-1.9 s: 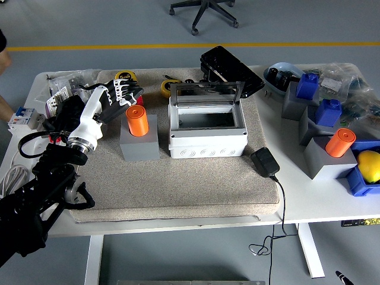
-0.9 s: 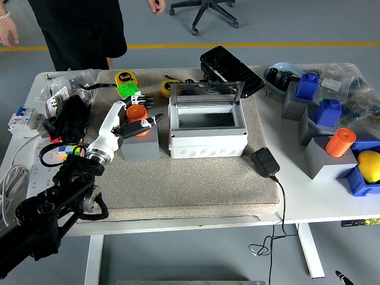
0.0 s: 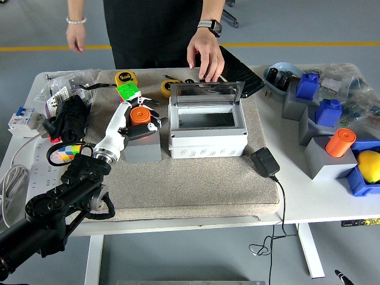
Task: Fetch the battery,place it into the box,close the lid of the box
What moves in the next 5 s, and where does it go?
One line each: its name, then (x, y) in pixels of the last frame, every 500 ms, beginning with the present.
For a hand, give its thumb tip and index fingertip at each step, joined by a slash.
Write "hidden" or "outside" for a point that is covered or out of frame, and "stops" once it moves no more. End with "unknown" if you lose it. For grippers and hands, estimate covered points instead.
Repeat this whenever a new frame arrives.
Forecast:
orange cylindrical battery: (141, 122) (142, 123) (144, 122) (169, 105) (208, 112) (209, 111) (204, 113) (198, 121) (208, 122) (212, 124) (213, 124)
left robot hand: (166, 120)/(159, 103) (162, 113)/(156, 114) (164, 111)/(159, 112) (194, 99)/(185, 95) (233, 118)/(228, 103) (229, 122)/(230, 100) (225, 124)/(225, 102) (229, 133)/(230, 100) (249, 123)/(247, 91) (251, 91)/(244, 59) (240, 97)/(228, 67)
human hand with bracelet on the left: (82, 50)/(80, 54) (109, 47)/(106, 50) (115, 56)/(112, 60) (116, 58)/(114, 62) stops
human hand with watch on the right: (192, 67)/(201, 78) (194, 81)/(204, 93) (194, 85)/(205, 97) stops

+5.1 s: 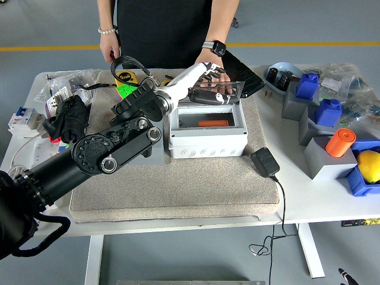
transparent box lid: (207, 93) (208, 99) (208, 109) (208, 113) (208, 117) stops
left robot hand: (237, 100)/(224, 71) (250, 113)/(239, 88) (252, 126)/(240, 102) (254, 126)/(242, 105) (234, 104)/(226, 92) (179, 53)/(180, 58) (110, 36)/(113, 44) (60, 39)/(60, 46) (36, 34)/(44, 48) (31, 32)/(40, 46) (33, 31)/(42, 46)
human hand with bracelet on the left: (118, 60)/(115, 65) (117, 62)/(115, 66) (119, 60)/(117, 64) (123, 57)/(120, 62) (112, 49)/(109, 53) (84, 28)/(81, 30) outside outside outside outside outside
human hand with watch on the right: (195, 85)/(205, 96) (197, 84)/(205, 96) (196, 86)/(204, 95) (196, 87)/(204, 95) (179, 76)/(186, 85) (136, 48)/(143, 57) outside outside outside outside outside

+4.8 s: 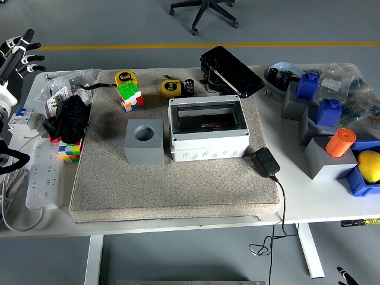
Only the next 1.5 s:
left robot hand: (31, 31)/(40, 45) (36, 32)/(44, 47) (42, 33)/(50, 48) (49, 34)/(57, 49)

